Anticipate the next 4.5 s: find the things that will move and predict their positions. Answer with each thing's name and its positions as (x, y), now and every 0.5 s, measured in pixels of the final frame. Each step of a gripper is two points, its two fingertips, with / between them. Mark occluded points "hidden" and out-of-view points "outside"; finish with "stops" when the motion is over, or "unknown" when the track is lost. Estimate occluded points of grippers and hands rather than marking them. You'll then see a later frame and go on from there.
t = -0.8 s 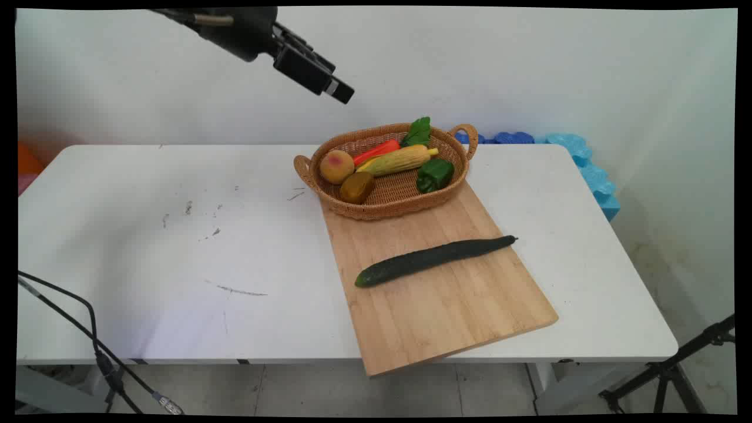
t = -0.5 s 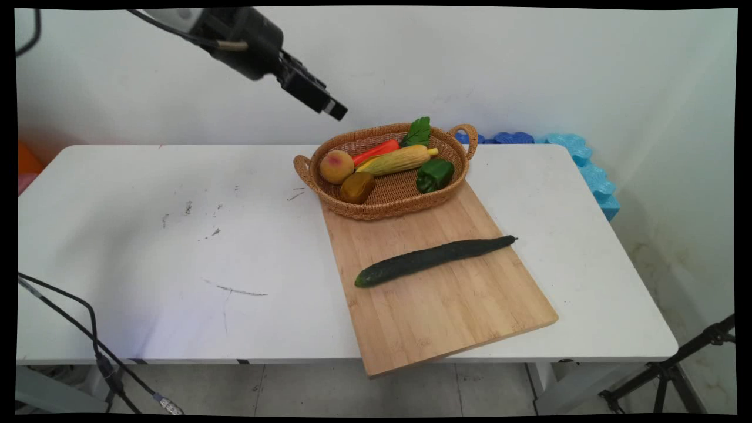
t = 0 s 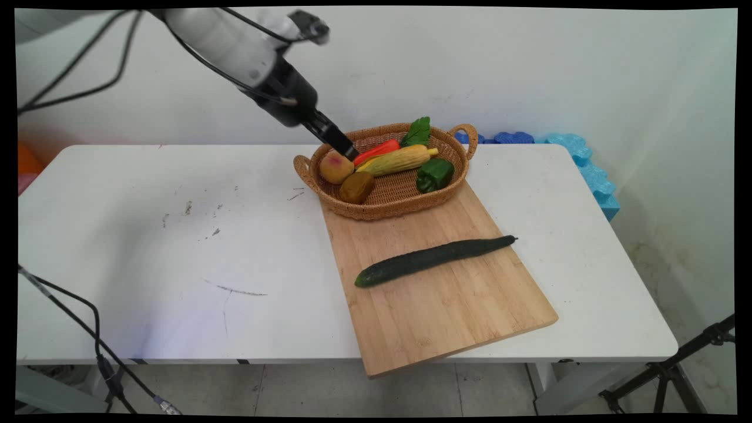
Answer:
brown kiwi fruit: (357, 187) (357, 187) (357, 187) (367, 189) (394, 173) (421, 156) (449, 139) (477, 199) (489, 245) (489, 267)
black robot gripper: (356, 159)/(342, 140) (369, 185)/(354, 166) (372, 199)/(358, 179) (377, 199)/(365, 182) (402, 183)/(391, 166) (428, 167)/(418, 149) (454, 150)/(445, 132) (485, 211)/(473, 191) (499, 259)/(485, 238) (497, 282)/(484, 260)

